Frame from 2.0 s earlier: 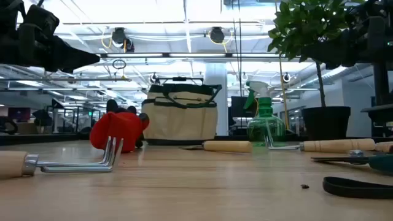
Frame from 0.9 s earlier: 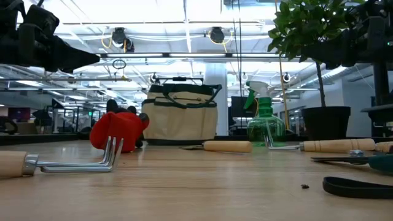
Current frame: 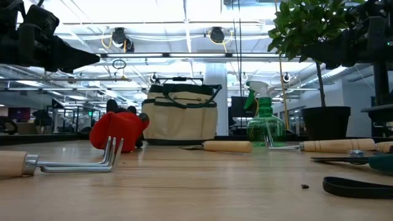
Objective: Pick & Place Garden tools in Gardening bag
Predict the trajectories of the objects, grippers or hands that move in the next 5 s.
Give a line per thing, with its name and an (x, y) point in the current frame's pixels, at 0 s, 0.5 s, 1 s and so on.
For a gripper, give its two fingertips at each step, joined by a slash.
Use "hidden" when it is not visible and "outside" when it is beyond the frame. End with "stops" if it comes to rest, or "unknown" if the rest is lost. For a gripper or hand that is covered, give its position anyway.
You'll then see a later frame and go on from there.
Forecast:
robot's left gripper: (100, 59)/(99, 59) (100, 59)/(99, 59) (100, 59)/(99, 59) (100, 59)/(99, 59) (100, 59)/(99, 59) (100, 59)/(99, 59) (100, 59)/(99, 59) (100, 59)/(99, 59) (100, 59)/(99, 58) (100, 38)/(99, 36) (104, 22)/(102, 16)
robot's right gripper: (303, 55)/(303, 55) (303, 55)/(303, 55) (303, 55)/(303, 55) (303, 55)/(303, 55) (303, 55)/(303, 55) (303, 55)/(303, 55) (303, 55)/(303, 55) (303, 52)/(303, 52) (302, 45)/(302, 45) (295, 40)/(293, 45) (275, 49)/(277, 54)

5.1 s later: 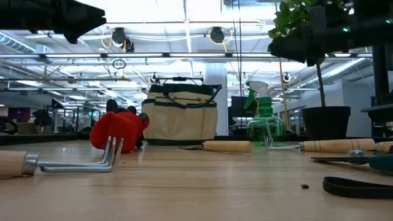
green spray bottle: (265, 118) (265, 118) (265, 118) (258, 103) (247, 77) (233, 54) (205, 42) (202, 54) (207, 72) (211, 90) hidden
beige and green gardening bag: (180, 115) (180, 115) (180, 115) (180, 115) (180, 115) (180, 115) (180, 115) (187, 115) (195, 115) (204, 115) (213, 115)
robot's left gripper: (108, 19)/(106, 13) (117, 23)/(115, 17) (118, 24)/(116, 19) (118, 24)/(116, 19) (118, 25)/(116, 19) (118, 25)/(116, 19) (117, 21)/(116, 14) stops
robot's right gripper: (269, 48)/(271, 53) (258, 66)/(263, 70) (255, 84)/(261, 86) (259, 89)/(261, 89) (253, 65)/(254, 66) (253, 6)/(252, 9) (215, 5)/(216, 7) (203, 43)/(205, 44) (197, 43)/(199, 45) (209, 66)/(210, 66) (218, 76)/(220, 77)

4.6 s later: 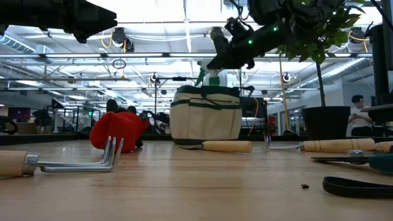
beige and green gardening bag: (206, 115) (215, 115) (225, 115) (229, 115) stops
red and black glove: (119, 127) (119, 127) (119, 127) (119, 127) (119, 127) (119, 127) (119, 127) (119, 128) (129, 118) (151, 93) (186, 38)
robot's left gripper: (118, 22)/(116, 15) (118, 22)/(116, 15) (118, 22)/(116, 15) (118, 22)/(116, 15) (118, 22)/(116, 15) (120, 23)/(118, 15) (130, 68)/(130, 60) (111, 109)/(115, 97) (117, 133)/(124, 125) (143, 106)/(144, 105) (183, 27)/(183, 27)
robot's right gripper: (210, 68)/(212, 69) (220, 78)/(222, 78) (225, 87)/(227, 87) (227, 87)/(233, 86) (233, 85)/(240, 83) (212, 55)/(218, 55) (219, 48)/(223, 51) (220, 47)/(223, 50) (220, 47)/(223, 50) (223, 55)/(226, 57) (227, 61)/(230, 64)

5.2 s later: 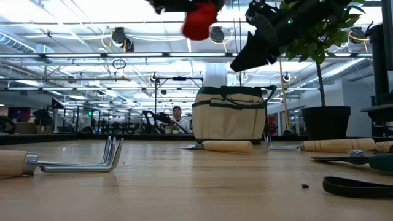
red and black glove: (201, 15) (221, 58) (218, 71) (217, 78) (218, 77) (216, 79) (216, 81) (219, 88) (220, 90) (221, 94) (217, 98)
robot's left gripper: (197, 9)/(197, 9) (218, 55)/(218, 55) (210, 80)/(210, 80) (210, 80)/(210, 80) (213, 77)/(213, 77) (213, 77)/(213, 77) (208, 85)/(208, 86) (211, 90)/(211, 90) (213, 73)/(214, 76) (217, 84)/(217, 86) (207, 95)/(208, 95)
robot's right gripper: (232, 69)/(235, 72) (234, 72)/(237, 75) (238, 77)/(242, 79) (232, 69)/(237, 69) (237, 86)/(242, 87) (236, 97)/(240, 96) (239, 96)/(241, 95) (237, 95)/(239, 95) stops

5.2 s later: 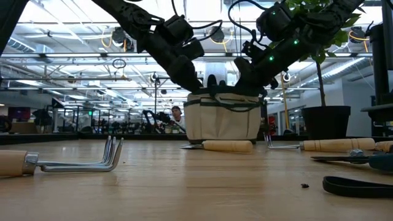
beige and green gardening bag: (223, 115) (213, 114) (213, 113) (213, 114) (212, 114) (211, 113) (209, 113) stops
red and black glove: (214, 100) (204, 103) hidden hidden hidden hidden hidden hidden hidden hidden hidden
robot's left gripper: (206, 97)/(205, 96) (189, 91)/(185, 88) (202, 75)/(200, 74) (201, 101)/(200, 101) (194, 129)/(194, 129) (196, 103)/(194, 103) (199, 79)/(195, 81) (192, 66)/(190, 67) (161, 44)/(159, 43) (147, 39)/(144, 38) (143, 41)/(140, 39)
robot's right gripper: (233, 95)/(235, 95) (227, 91)/(229, 92) (227, 91)/(229, 92) (227, 91)/(229, 92) (227, 91)/(229, 92) (226, 90)/(229, 92) (225, 90)/(230, 92) (223, 88)/(229, 90) (228, 67)/(234, 70) (235, 51)/(236, 60) (234, 99)/(232, 108)

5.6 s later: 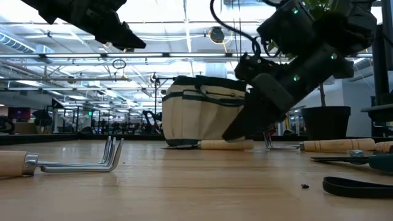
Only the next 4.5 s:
wooden-handled trowel: (211, 145) (210, 145) (210, 145) (208, 120) (206, 69) (213, 53) (221, 66) (219, 79) (216, 86) hidden
robot's right gripper: (223, 139)/(226, 140) (231, 140)/(234, 139) (235, 154)/(236, 152) (233, 140)/(234, 140) (234, 69)/(233, 70) (241, 49)/(239, 47) (241, 56)/(238, 53) (229, 67)/(226, 63) (232, 84)/(227, 78) (227, 82)/(220, 70)

